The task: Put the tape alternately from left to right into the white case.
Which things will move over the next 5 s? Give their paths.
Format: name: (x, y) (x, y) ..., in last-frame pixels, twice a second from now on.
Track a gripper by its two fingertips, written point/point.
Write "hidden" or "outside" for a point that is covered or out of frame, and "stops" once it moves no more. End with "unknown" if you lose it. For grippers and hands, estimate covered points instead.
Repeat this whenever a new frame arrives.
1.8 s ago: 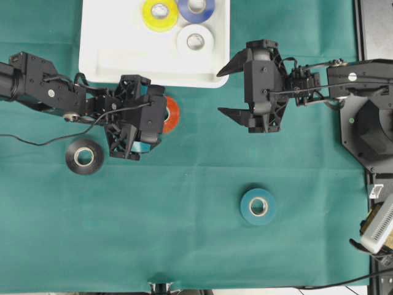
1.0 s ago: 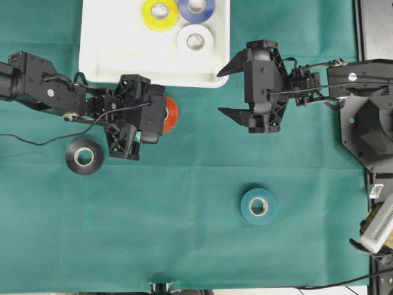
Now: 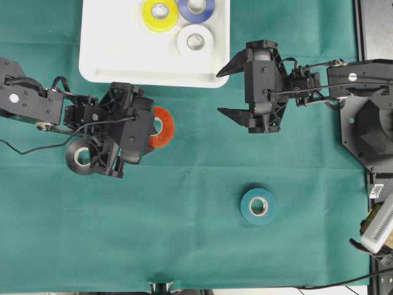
red tape roll: (154, 127) (132, 93) (109, 59) (106, 49) (115, 55) stops
robot's left gripper: (157, 136)/(154, 148) (136, 98)/(135, 110) (112, 64)/(112, 76) (111, 55)/(113, 67) (109, 44)/(113, 78) (109, 46)/(112, 78) (109, 55)/(111, 87) (110, 89)/(106, 121) (107, 99)/(102, 131) stops
robot's right gripper: (220, 111)/(222, 76) (220, 112)/(222, 76) (220, 112)/(222, 76) (220, 112)/(222, 76) (220, 112)/(222, 76) (220, 112)/(222, 76) (220, 112)/(222, 76) (220, 112)/(222, 76) (221, 112)/(223, 76) (222, 121)/(222, 85) (232, 166)/(225, 130)

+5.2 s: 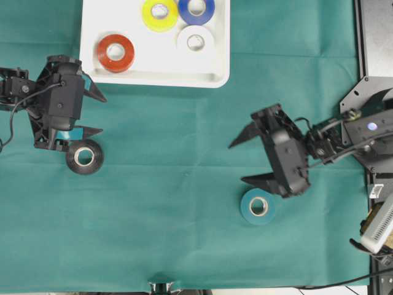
teal tape roll: (258, 206) (258, 206) (258, 206) (257, 206) (256, 204) (255, 202) (249, 203) (232, 185) (202, 135) (183, 92) (174, 63)
robot's right gripper: (242, 181)/(232, 146) (269, 203)/(255, 170) (268, 206)/(255, 173) (257, 208)/(244, 177) (254, 202)/(246, 183) (251, 195)/(249, 191) (245, 201)/(243, 197) (231, 182)/(230, 178) (201, 127)/(200, 122) (183, 77)/(184, 73) (174, 50)/(174, 46)

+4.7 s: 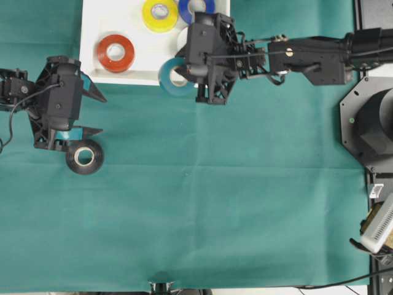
teal tape roll: (177, 77) (172, 54) (168, 48) (165, 48) (155, 46) (150, 45) stops
blue tape roll: (196, 7) hidden hidden hidden hidden (196, 16) stops
robot's left gripper: (106, 99)/(102, 131) (108, 99)/(103, 131) (108, 99)/(103, 131) (108, 99)/(103, 131) (108, 99)/(103, 131) (108, 99)/(103, 131) (108, 99)/(103, 131) (108, 99)/(103, 131) (104, 107)/(99, 138) (92, 129)/(82, 160) (94, 128)/(85, 157)
robot's right gripper: (178, 66)/(179, 62) (174, 41)/(175, 37) (170, 37)/(171, 33) (168, 43)/(173, 26) (165, 51)/(175, 18) (172, 65)/(181, 30) (194, 95)/(199, 59) (212, 112)/(214, 76) stops

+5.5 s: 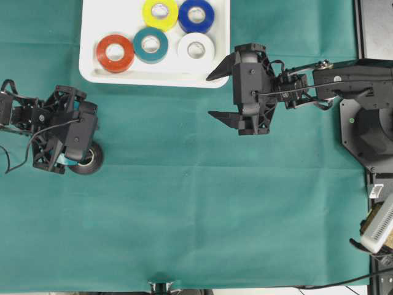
black tape roll: (85, 156) (85, 151) (92, 147) (100, 103) (110, 58) (120, 17) (121, 10) (117, 15) stops
robot's left gripper: (99, 125)/(91, 154) (95, 134)/(92, 144) (103, 132)/(100, 142) (106, 90)/(105, 101) (114, 31)/(117, 42) outside/(122, 5) outside outside/(126, 11) (116, 1)/(128, 38) (118, 48)/(121, 88) (119, 81)/(116, 121)

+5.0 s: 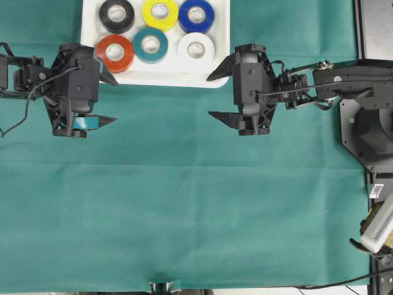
robot's left gripper: (118, 81)/(116, 121) (116, 86)/(112, 126) (114, 85)/(111, 125) (99, 81)/(96, 123) (84, 80)/(81, 122) (67, 77)/(65, 121) (42, 72)/(40, 118) (20, 69)/(19, 115) (16, 65)/(16, 112) (16, 67)/(16, 113) (15, 70)/(16, 115)
robot's right gripper: (211, 116)/(212, 80) (214, 118)/(215, 82) (213, 119)/(214, 83) (220, 118)/(220, 81) (227, 118)/(228, 80) (238, 118)/(239, 80) (251, 117)/(252, 79) (269, 118)/(270, 79) (291, 118)/(293, 79) (295, 116)/(298, 80) (295, 116)/(298, 80)

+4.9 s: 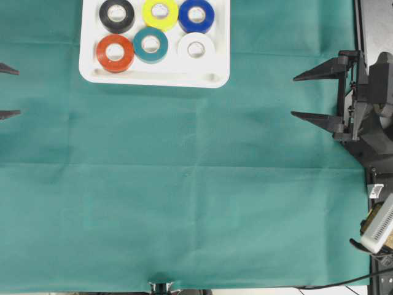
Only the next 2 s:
robot's left gripper: (15, 69)/(16, 114) (15, 71)/(16, 115) (7, 69)/(8, 114) stops

